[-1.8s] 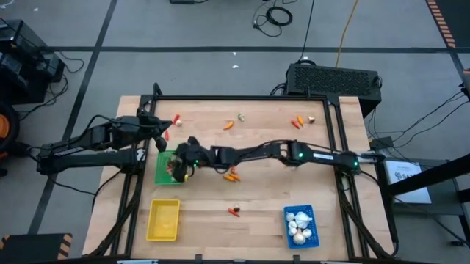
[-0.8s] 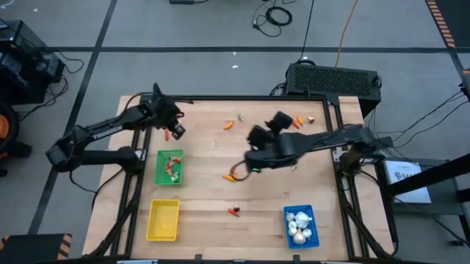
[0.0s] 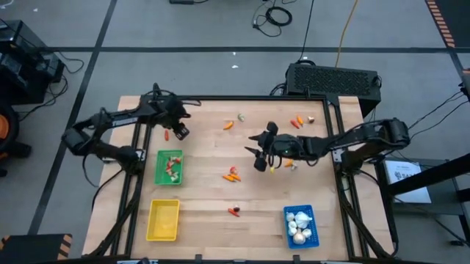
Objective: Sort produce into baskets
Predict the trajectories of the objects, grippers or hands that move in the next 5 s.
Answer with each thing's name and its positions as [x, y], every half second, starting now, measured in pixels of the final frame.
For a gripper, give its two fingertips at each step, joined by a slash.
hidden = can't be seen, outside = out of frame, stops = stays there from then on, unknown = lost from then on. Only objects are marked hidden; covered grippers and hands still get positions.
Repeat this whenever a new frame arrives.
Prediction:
robot's left gripper: [178, 122]/[183, 127] [182, 113]/[187, 119] [177, 103]/[183, 108] [178, 104]/[184, 108] [179, 106]/[184, 110] [179, 107]/[181, 109] [185, 120]/[187, 123] [178, 146]/[180, 149] [176, 155]/[178, 158] [174, 160]/[177, 166] [177, 155]/[181, 162]
robot's right gripper: [245, 147]/[248, 138] [245, 147]/[248, 139] [245, 147]/[247, 138] [245, 147]/[248, 139] [245, 147]/[248, 139] [245, 148]/[248, 140] [243, 164]/[245, 157] [244, 167]/[246, 160] [244, 165]/[246, 158] [244, 165]/[246, 158] [250, 170]/[253, 164]

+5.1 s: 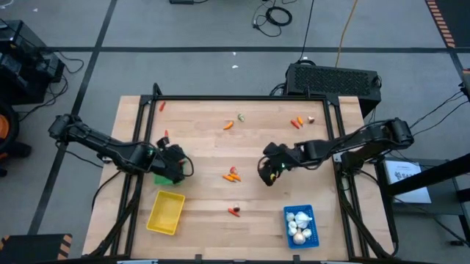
grey toy mushroom: [294, 166] hidden hidden hidden hidden hidden [199, 161] [173, 167] stops
robot's left gripper: [183, 154]/[186, 161] [206, 154]/[207, 164] [208, 156]/[209, 165] [209, 153]/[210, 161] [193, 140]/[196, 148] [191, 138]/[194, 146] [173, 119]/[180, 125] [166, 114]/[174, 119] [169, 115]/[176, 120] [171, 117]/[178, 122] [177, 124]/[183, 131]
robot's right gripper: [257, 171]/[261, 165] [286, 166]/[293, 161] [292, 166]/[298, 161] [292, 167]/[298, 163] [292, 166]/[293, 165] [243, 156]/[244, 155] [201, 161]/[201, 159] [170, 166]/[171, 164] [171, 166]/[172, 163] [175, 168]/[177, 161] [226, 155]/[227, 147]

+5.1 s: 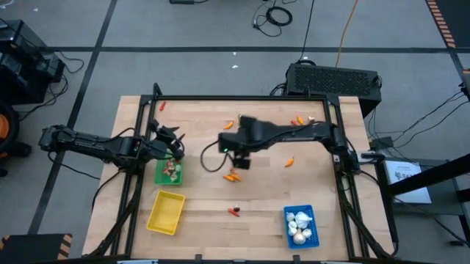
brown toy mushroom: [311, 120] [311, 120] [311, 120] [311, 120] hidden hidden hidden hidden [214, 155] [194, 164] [170, 174]
robot's left gripper: [180, 127]/[185, 134] [184, 134]/[188, 140] [184, 134]/[189, 141] [185, 135]/[189, 142] [185, 135]/[190, 142] [186, 137]/[190, 144] [186, 137]/[190, 144] [186, 137]/[190, 144] [183, 132]/[188, 139] [169, 121]/[176, 126] [166, 121]/[173, 125]
robot's right gripper: [238, 146]/[239, 138] [275, 108]/[280, 102] [297, 108]/[303, 107] [308, 118]/[314, 117] [308, 119]/[315, 119] [308, 123]/[314, 123] [305, 125]/[309, 124] [275, 114]/[279, 113] [221, 148]/[223, 145] [178, 175]/[179, 170] [167, 176]/[168, 172]

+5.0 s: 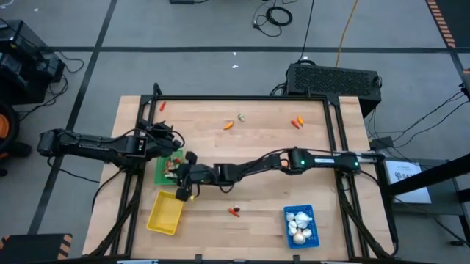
robot's right gripper: [167, 176]/[168, 172] [170, 171]/[173, 163] [202, 167]/[204, 154] [227, 169]/[233, 160] [231, 173]/[237, 165] [232, 172]/[240, 164] [236, 175]/[244, 168] [237, 176]/[242, 171] [199, 169]/[201, 166] [176, 168]/[178, 164] [164, 173]/[165, 169]

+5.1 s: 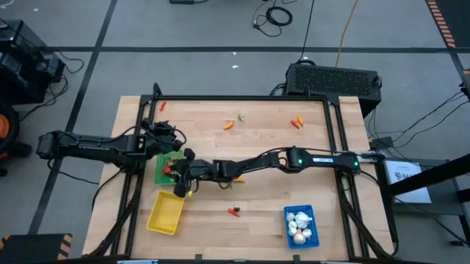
robot's right gripper: [164, 173]/[166, 168] [167, 177]/[170, 166] [192, 195]/[193, 182] [185, 208]/[185, 206] [179, 199]/[179, 199] [184, 199]/[184, 199] [222, 206]/[222, 204] [234, 215]/[234, 202] [236, 213]/[237, 202] [236, 210]/[236, 205] [196, 195]/[196, 191]

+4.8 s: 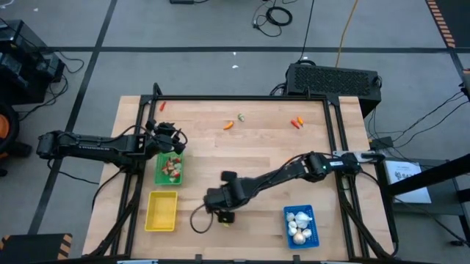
robot's left gripper: [175, 123]/[181, 129] [175, 123]/[181, 128] [169, 119]/[176, 123] [168, 118]/[175, 122] [168, 118]/[175, 122] [170, 119]/[177, 124] [170, 119]/[177, 124] [169, 118]/[176, 123] stops
robot's right gripper: [223, 199]/[223, 195] [168, 180]/[169, 176] [167, 167]/[168, 162] [172, 169]/[174, 158] [222, 163]/[222, 152] [233, 124]/[237, 114] [240, 116]/[247, 110] [235, 121]/[242, 115] [235, 121]/[240, 116] [236, 122]/[239, 116] [234, 119]/[236, 115]

